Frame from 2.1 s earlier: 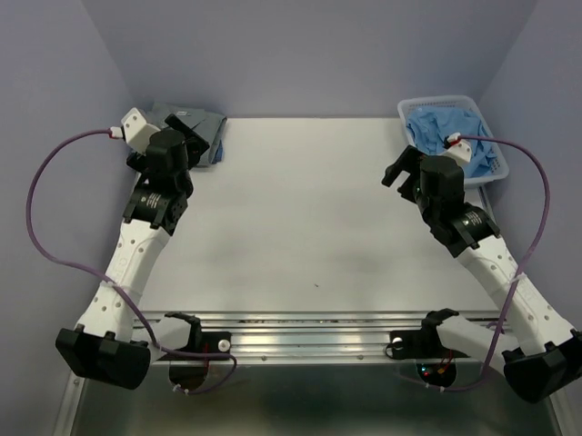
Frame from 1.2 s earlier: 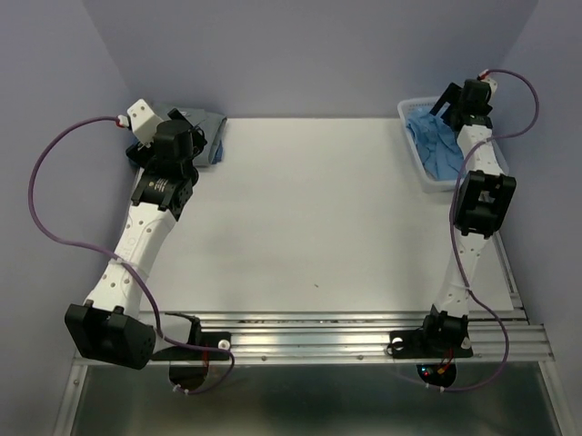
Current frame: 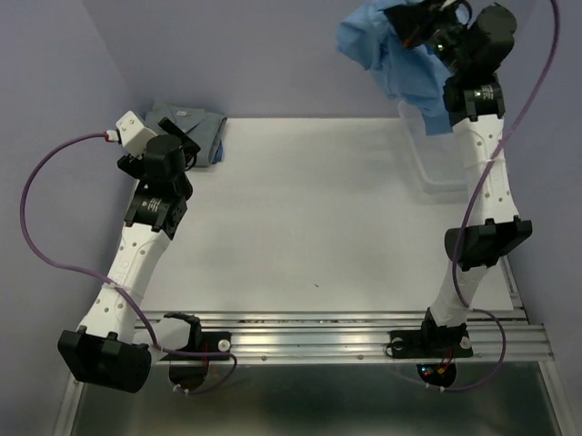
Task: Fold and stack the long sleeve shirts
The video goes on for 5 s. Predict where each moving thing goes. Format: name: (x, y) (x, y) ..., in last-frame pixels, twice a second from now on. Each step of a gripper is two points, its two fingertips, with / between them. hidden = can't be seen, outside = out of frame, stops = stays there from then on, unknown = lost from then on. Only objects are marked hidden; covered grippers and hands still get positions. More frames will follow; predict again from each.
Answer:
light blue long sleeve shirt: (405, 56) (299, 162) (306, 219) (306, 219) (306, 219) (304, 216) (308, 168) (327, 57) (329, 86) (323, 119) (296, 107)
robot's left gripper: (152, 160)/(179, 136) (153, 170)/(179, 146) (166, 201)/(189, 180) (184, 198)/(203, 179) (201, 184)/(201, 184) (191, 178)/(191, 178) (144, 102)/(144, 102) (65, 31)/(65, 31) (37, 27)/(37, 27) (73, 29)/(73, 29) (55, 46)/(55, 46)
robot's right gripper: (385, 7)/(385, 7) (342, 121)/(349, 119) (344, 167)/(371, 165) (322, 174)/(350, 168) (282, 155)/(306, 143) (303, 161)/(304, 160) (353, 68)/(353, 68) outside outside outside (393, 21)/(394, 21)

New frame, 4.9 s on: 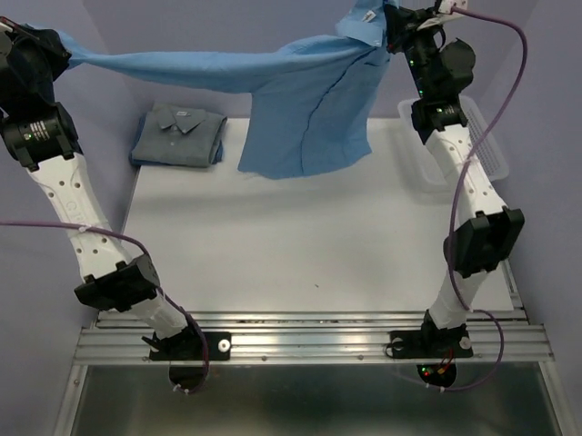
light blue long sleeve shirt: (293, 96) (315, 180) (329, 218) (329, 217) (327, 214) (303, 204) (299, 217) (297, 215) stops
robot's left gripper: (50, 31)/(50, 31) (146, 205)/(146, 205) (128, 245)/(146, 215) (245, 162)/(270, 149) (287, 185)/(311, 180) (246, 209)/(270, 199) (237, 241)/(264, 230) (225, 198)/(250, 183) (235, 210)/(259, 197) (235, 215)/(258, 202) (231, 215)/(254, 202)
robot's right gripper: (390, 5)/(390, 5) (414, 173)/(415, 174) (422, 227)/(447, 252) (360, 222)/(389, 231) (358, 220)/(386, 225) (333, 192)/(358, 186) (315, 185)/(335, 170) (272, 187)/(285, 164) (275, 185)/(289, 167) (281, 173)/(292, 161) (282, 178)/(283, 177)

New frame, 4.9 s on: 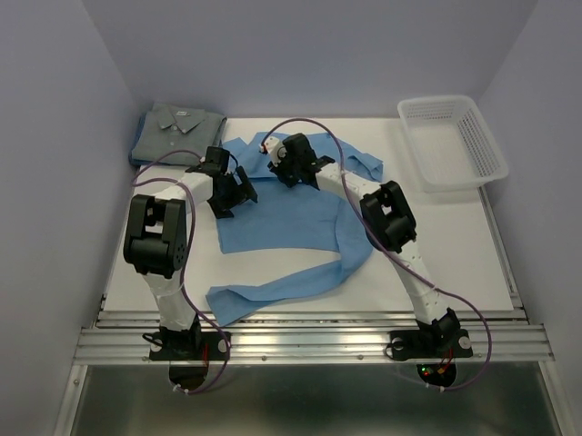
robot's left gripper: (232, 215)/(255, 202) (224, 217)/(247, 203) (211, 220)/(233, 204) (205, 223)/(227, 206) (218, 200)/(241, 185) (223, 207)/(245, 192) (221, 206)/(243, 191) (219, 206)/(240, 191) (217, 206)/(239, 190) (216, 206)/(237, 190) (216, 202)/(237, 186)
robot's right gripper: (281, 180)/(283, 177) (298, 154)/(298, 154) (396, 113)/(396, 113) (378, 112)/(407, 103) (280, 181)/(306, 169) (322, 234)/(350, 227) (390, 265)/(424, 269) (402, 250)/(428, 257) (375, 225)/(397, 230) (411, 219)/(412, 220) (415, 212)/(417, 212)

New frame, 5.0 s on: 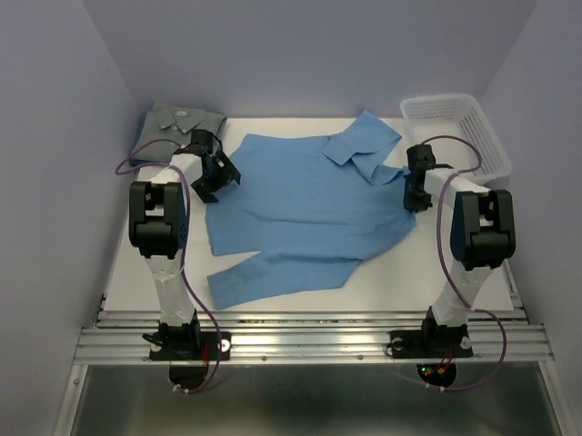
light blue long sleeve shirt: (305, 205) (306, 204) (306, 204) (306, 204) (311, 200) (313, 189) (314, 190) (315, 190) (318, 192) (322, 194) (319, 187)
robot's left gripper: (217, 200)/(238, 184) (203, 190)/(226, 173) (146, 226)/(166, 201) (147, 233)/(168, 210) (149, 234)/(171, 211) (189, 240)/(211, 219) (212, 259)/(230, 244) (219, 241)/(219, 241) (217, 244)/(217, 244) (219, 248)/(219, 248) (226, 212)/(226, 212)
robot's right gripper: (413, 210)/(418, 211) (361, 187)/(392, 182) (234, 278)/(240, 250) (223, 283)/(223, 272) (257, 257)/(257, 257) (389, 165)/(389, 165) (403, 157)/(403, 157) (391, 158)/(391, 158) (417, 160)/(418, 160) (429, 159)/(429, 159) (405, 101)/(405, 101)

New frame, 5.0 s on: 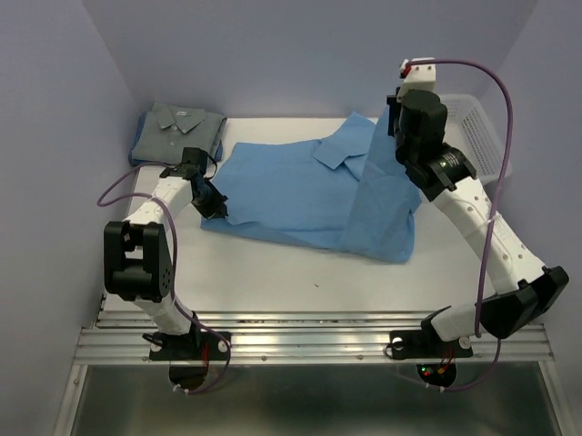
light blue long sleeve shirt: (319, 188) (322, 176) (319, 169) (317, 168) (314, 174) (308, 178) stops
robot's left gripper: (226, 215)/(226, 215) (220, 198)/(220, 198) (220, 187)/(220, 187) (218, 189)/(218, 189) (205, 197)/(225, 178) (200, 195)/(221, 175) (188, 207)/(208, 185) (182, 216)/(203, 194) (180, 221)/(201, 200) (179, 221)/(201, 200) (181, 216)/(202, 195)
robot's right gripper: (405, 106)/(405, 106) (386, 68)/(386, 68) (378, 47)/(378, 47) (369, 57)/(369, 57) (368, 77)/(368, 77) (304, 137)/(304, 137) (259, 166)/(259, 167) (251, 163)/(251, 163) (236, 176)/(236, 176) (221, 181)/(243, 182) (211, 178)/(239, 171)

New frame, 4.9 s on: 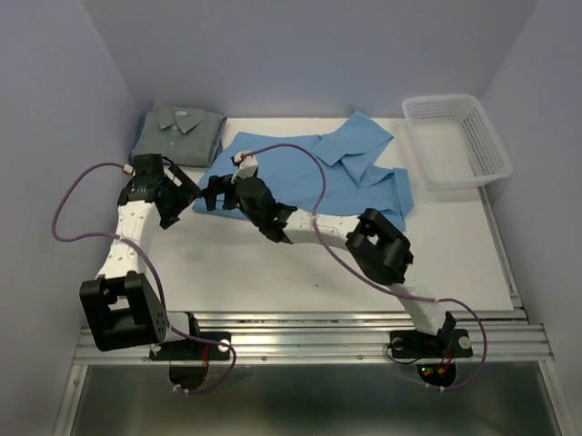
light blue long sleeve shirt: (306, 179) (307, 179) (311, 183) (314, 187) (318, 202) (319, 219) (314, 225) stops
robot's left gripper: (179, 217)/(201, 196) (199, 227)/(219, 207) (205, 219)/(221, 202) (215, 209)/(215, 209) (223, 218)/(223, 218) (220, 243)/(220, 243) (203, 223)/(226, 202) (231, 168)/(256, 164) (234, 176)/(252, 179) (241, 179)/(241, 179) (221, 169)/(246, 171)
robot's right gripper: (203, 188)/(231, 181) (325, 156)/(352, 162) (344, 200)/(370, 206) (353, 207)/(379, 214) (377, 237)/(404, 248) (375, 246)/(402, 256) (379, 213)/(409, 219) (358, 170)/(385, 167) (352, 175)/(376, 168) (336, 186)/(361, 176) (332, 192)/(356, 179)

